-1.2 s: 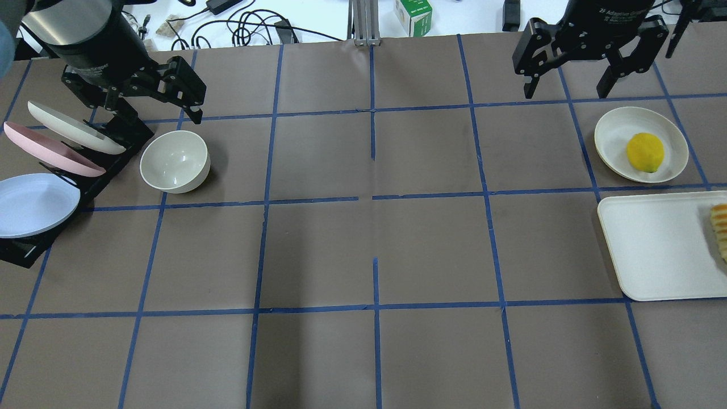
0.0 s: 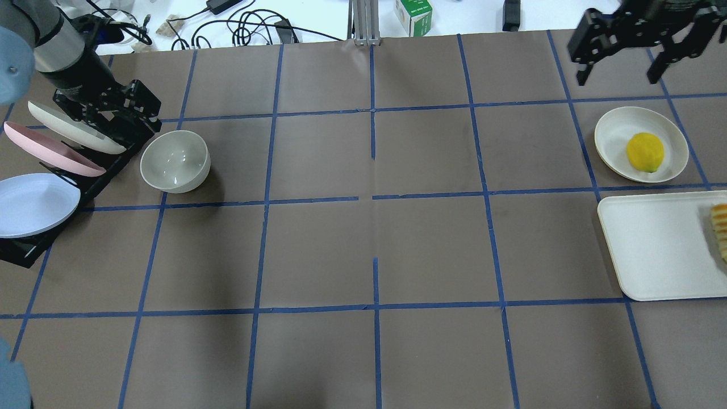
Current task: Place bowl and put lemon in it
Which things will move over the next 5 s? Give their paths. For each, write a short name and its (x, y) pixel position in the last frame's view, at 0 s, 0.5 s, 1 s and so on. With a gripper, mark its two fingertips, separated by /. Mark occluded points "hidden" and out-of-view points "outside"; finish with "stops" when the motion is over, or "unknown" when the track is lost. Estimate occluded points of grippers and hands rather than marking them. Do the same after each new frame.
white bowl: (175, 161) (175, 161) (175, 161) (175, 161) (177, 161) (198, 152) (237, 145) (298, 157) (360, 169) (375, 172) (375, 172)
yellow lemon: (644, 152) (644, 152) (644, 152) (644, 152) (644, 152) (644, 153) (651, 149) (680, 122) (709, 96) (679, 79) (525, 84)
robot's left gripper: (115, 137)/(156, 134) (113, 160)/(149, 156) (130, 168)/(165, 164) (140, 170)/(168, 167) (156, 171)/(156, 171) (153, 162)/(153, 162) (225, 151)/(225, 151) (321, 169)/(321, 169) (345, 185)/(350, 184) (302, 157)/(336, 151) (202, 130)/(252, 129)
robot's right gripper: (637, 82)/(702, 79) (723, 96)/outside (699, 110)/outside (647, 134)/(686, 130) (625, 145)/(661, 141) (622, 153)/(655, 149) (626, 155)/(649, 153) (640, 138)/(665, 135) (691, 90)/(726, 85) (669, 74)/(709, 67) (486, 79)/(525, 76)

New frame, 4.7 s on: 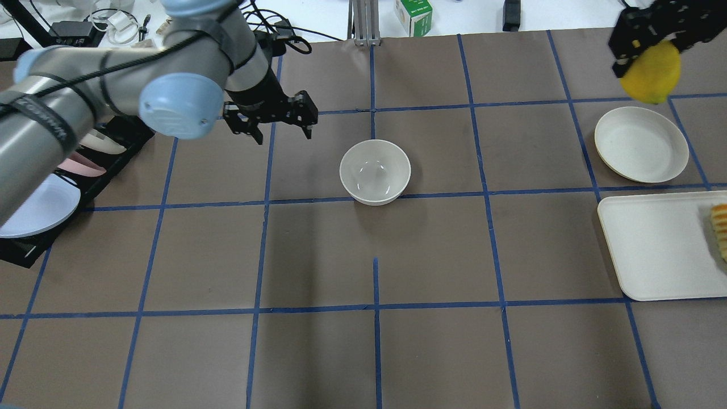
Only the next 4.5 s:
yellow lemon: (651, 72) (457, 90) (378, 110) (370, 128) (370, 157) (373, 172) stops
robot's left gripper: (265, 142)/(308, 137) (171, 124)/(226, 124) (148, 131)/(206, 130) stops
robot's right gripper: (610, 73)/(649, 66) (427, 88)/(465, 87) (358, 109)/(393, 107) (353, 128)/(383, 125) (356, 155)/(382, 153) (360, 171)/(385, 168) (355, 171)/(390, 167) (353, 146)/(399, 141) (372, 133)/(429, 128) (440, 105)/(501, 103)

